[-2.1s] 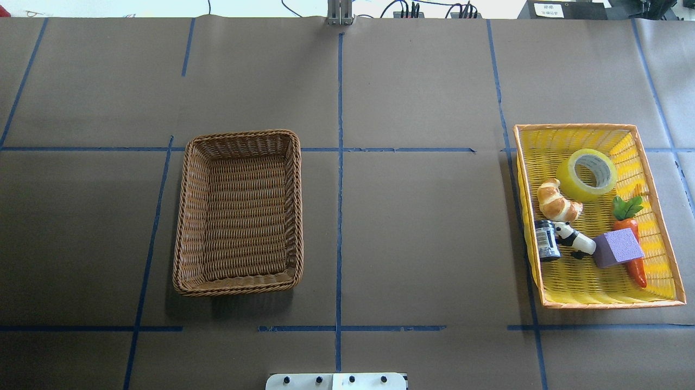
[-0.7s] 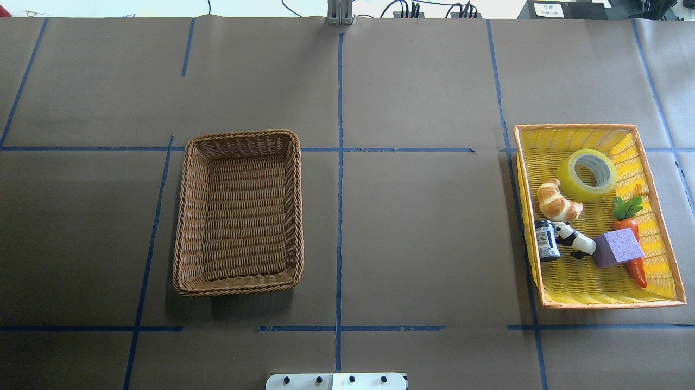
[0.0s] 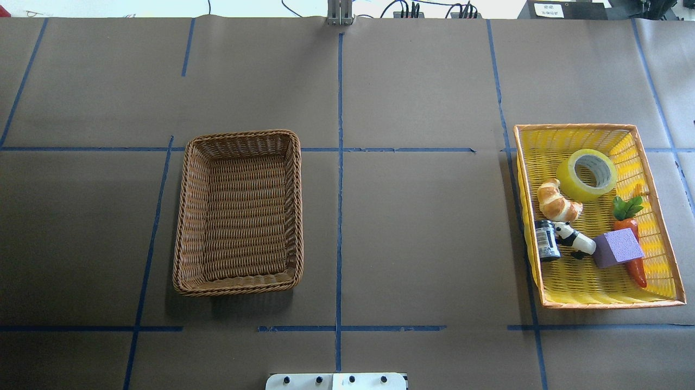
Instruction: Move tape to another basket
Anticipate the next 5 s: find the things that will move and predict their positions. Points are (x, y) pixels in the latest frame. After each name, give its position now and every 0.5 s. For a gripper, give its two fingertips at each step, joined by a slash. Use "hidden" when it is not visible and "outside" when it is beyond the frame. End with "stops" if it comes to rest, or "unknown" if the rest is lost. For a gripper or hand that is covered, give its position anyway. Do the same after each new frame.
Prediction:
yellow tape roll: (586, 175) (586, 175) (586, 175) (586, 175) (586, 175) (587, 176) (591, 178) (588, 160) (547, 128) (494, 126) (441, 133)
robot's left gripper: outside outside outside outside outside outside outside outside outside outside/(23, 138) (116, 146)/(146, 126)
robot's right gripper: outside (622, 140)/(662, 138) (592, 152)/(629, 152) (582, 159)/(619, 160) (581, 170)/(618, 171) (584, 177)/(619, 177) (600, 181)/(608, 181) (607, 162)/(615, 163) (565, 136)/(573, 138) (490, 134)/(497, 139) (450, 147)/(456, 152)

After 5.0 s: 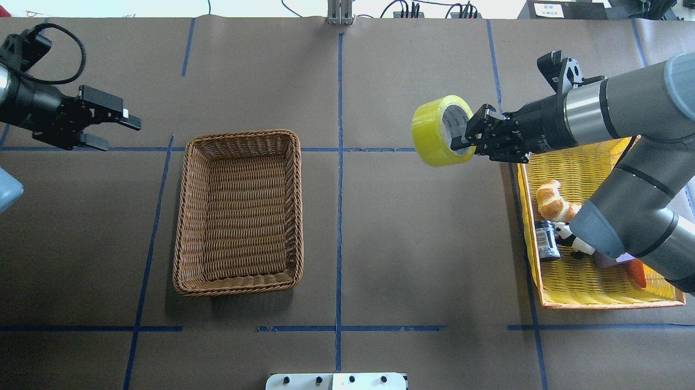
yellow tape roll: (443, 131) (412, 157) (367, 190) (343, 213) (319, 235) (296, 258) (286, 262) (289, 248) (275, 234) (260, 220) (248, 210)
robot's left gripper: (109, 146)/(139, 127) (175, 156)/(196, 123) (211, 174)/(219, 130) (242, 195)/(239, 138) (270, 219)/(269, 160) (290, 237)/(292, 176) (296, 242)/(298, 181) (306, 237)/(307, 201) (307, 224)/(307, 224) (287, 199)/(287, 199) (269, 181)/(269, 181)
robot's right gripper: (452, 146)/(458, 151) (422, 169)/(427, 173) (372, 203)/(377, 208) (337, 234)/(341, 239) (317, 258)/(321, 263) (303, 272)/(308, 277) (294, 275)/(299, 281) (293, 264)/(302, 275) (295, 252)/(317, 280) (307, 239)/(328, 268) (377, 169)/(400, 201)

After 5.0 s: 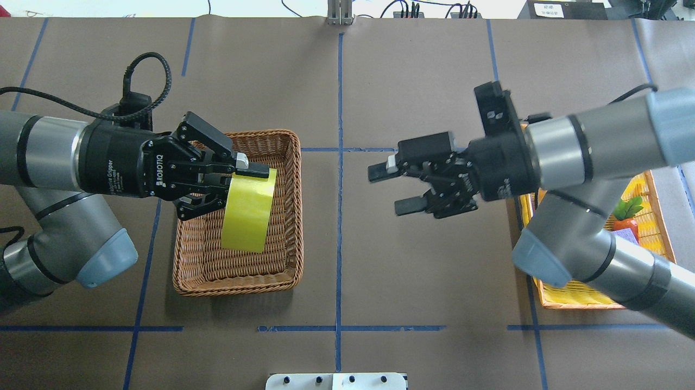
yellow tape roll: (249, 209) (245, 216) (236, 217) (226, 211) (233, 216) (240, 222) stops
robot's left gripper: (269, 180)/(269, 180) (270, 197)/(270, 197) (263, 204)/(263, 204) (251, 203)/(251, 203) (255, 214)/(255, 214) (253, 217)/(268, 215) (201, 190)/(243, 192) (116, 155)/(158, 160) (19, 136)/(60, 141) outside outside
robot's right gripper: (370, 177)/(393, 208) (453, 98)/(479, 129) (518, 87)/(551, 104) (584, 92)/(620, 96) (632, 93)/(670, 90) (646, 98)/(684, 94) (669, 119)/outside outside outside outside outside

